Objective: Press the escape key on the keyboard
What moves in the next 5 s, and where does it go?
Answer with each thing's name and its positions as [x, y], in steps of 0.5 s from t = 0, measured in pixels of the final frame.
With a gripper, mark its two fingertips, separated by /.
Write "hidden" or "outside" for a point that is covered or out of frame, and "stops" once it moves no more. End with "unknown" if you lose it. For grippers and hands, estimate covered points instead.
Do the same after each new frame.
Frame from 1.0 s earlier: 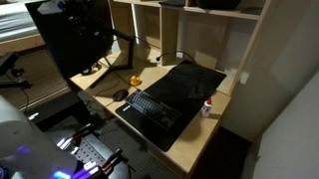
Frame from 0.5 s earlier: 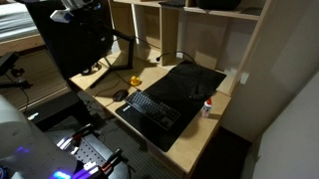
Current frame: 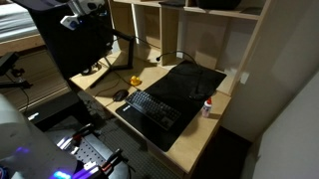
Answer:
black two-finger robot gripper: [108, 49]/[110, 48] [120, 63]/[122, 62] [125, 70]/[127, 69] [129, 77]/[131, 76] [133, 82]/[135, 81] [136, 86]/[138, 85] [138, 88]/[140, 87] [137, 88]/[139, 87] [136, 88]/[138, 87] [137, 90]/[139, 89] [139, 92]/[141, 91]

